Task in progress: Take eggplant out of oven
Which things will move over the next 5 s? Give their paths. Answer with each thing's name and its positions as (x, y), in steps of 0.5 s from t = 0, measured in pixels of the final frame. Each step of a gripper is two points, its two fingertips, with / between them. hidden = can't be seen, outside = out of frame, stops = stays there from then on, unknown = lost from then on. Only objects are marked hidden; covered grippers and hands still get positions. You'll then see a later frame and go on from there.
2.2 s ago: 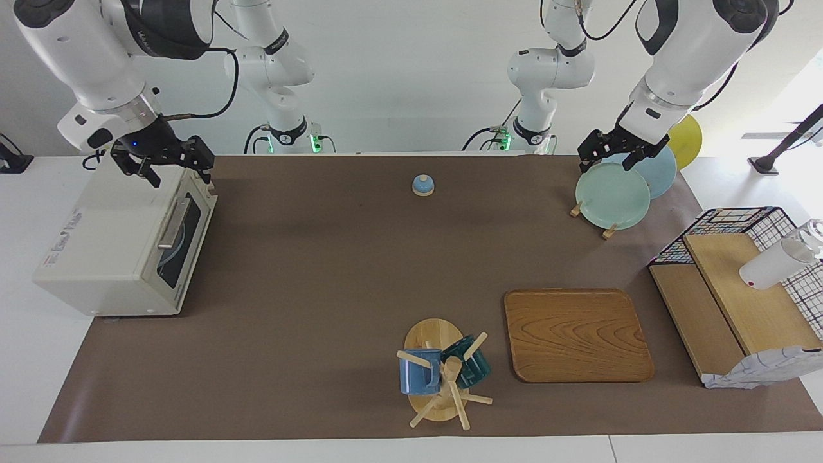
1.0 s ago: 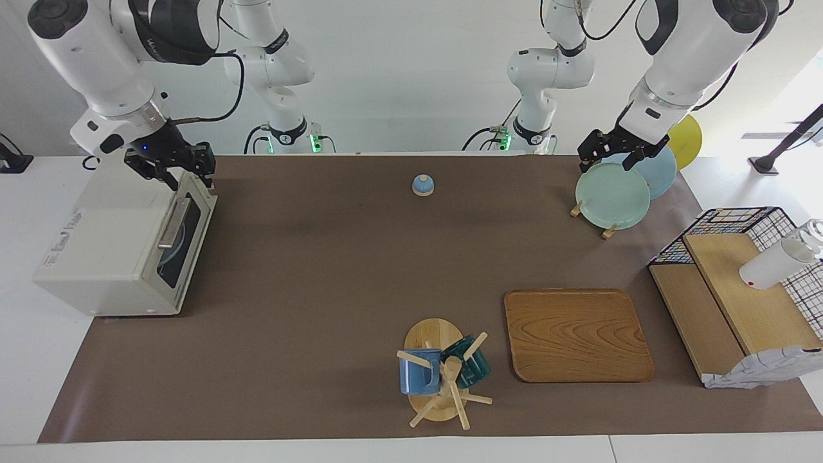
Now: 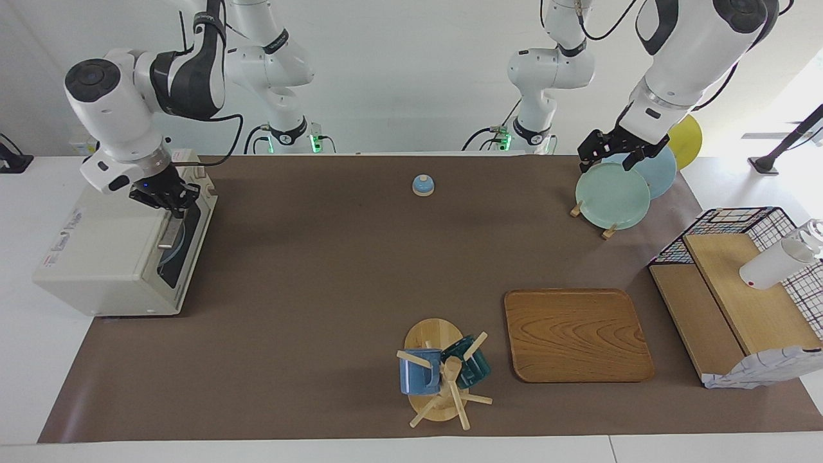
toaster oven door: (180, 242) (180, 242) (181, 242) (192, 242) (210, 247) (221, 255) stops
light blue plate: (165, 239) (165, 239) (165, 239) (165, 239) (169, 240) (176, 242) (179, 243) (180, 243) stops
dark purple eggplant: hidden hidden hidden (163, 238) (169, 239) (180, 241) (185, 242) stops
robot's right gripper: (179, 215)/(179, 215) (178, 216)/(179, 216) (182, 218)/(182, 218) (209, 224)/(209, 224) (241, 241)/(242, 241) (259, 256)/(260, 255) (264, 261)/(264, 261) (273, 257)/(287, 256) (220, 242)/(242, 243) (214, 240)/(230, 241) (221, 239)/(222, 239)

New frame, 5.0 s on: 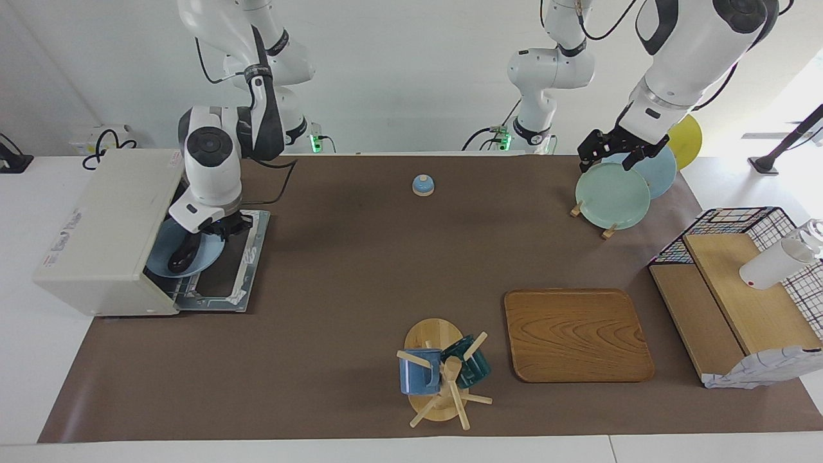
toaster oven door: (224, 260) (224, 260) (224, 260) (224, 260) (224, 260) (224, 260) (224, 260) (224, 260) (223, 258) (205, 243) (185, 242)
light blue plate: (185, 246) (266, 236) (355, 238) (406, 245) stops
dark purple eggplant: (186, 246) (259, 236) (348, 237) (406, 244) (422, 246) stops
robot's left gripper: (585, 169)/(625, 166) (585, 169)/(625, 166) (585, 169)/(625, 166) (585, 169)/(625, 166) (586, 169)/(625, 166) (576, 177)/(616, 175) (467, 194)/(504, 194) (410, 230)/(444, 230) (400, 243)/(432, 243) stops
robot's right gripper: (224, 239)/(224, 239) (299, 229)/(300, 229) (409, 230)/(409, 231) (443, 243)/(444, 243) (427, 236)/(444, 238) (330, 245)/(331, 245) (286, 255)/(286, 255) (267, 257)/(267, 257) (262, 257)/(262, 257) (228, 231)/(228, 231) (178, 212)/(178, 212)

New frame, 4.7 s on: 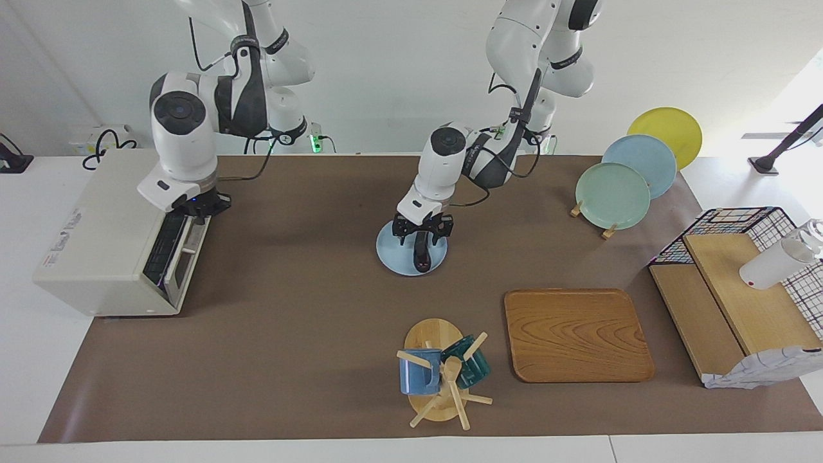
dark purple eggplant: (422, 246) (419, 246) (437, 247) (521, 287) (575, 321) (580, 336) stops
robot's left gripper: (402, 245)/(432, 245) (408, 247)/(422, 247) (424, 248)/(437, 248) (519, 278)/(533, 277) (562, 322)/(576, 320) (567, 329)/(580, 329) (568, 327)/(603, 327) (593, 264)/(632, 265) (606, 179)/(648, 179) (593, 174)/(633, 173) (596, 170)/(637, 170)
robot's right gripper: (200, 221)/(200, 221) (186, 202)/(186, 202) (182, 183)/(196, 183) (163, 180)/(210, 178) stops

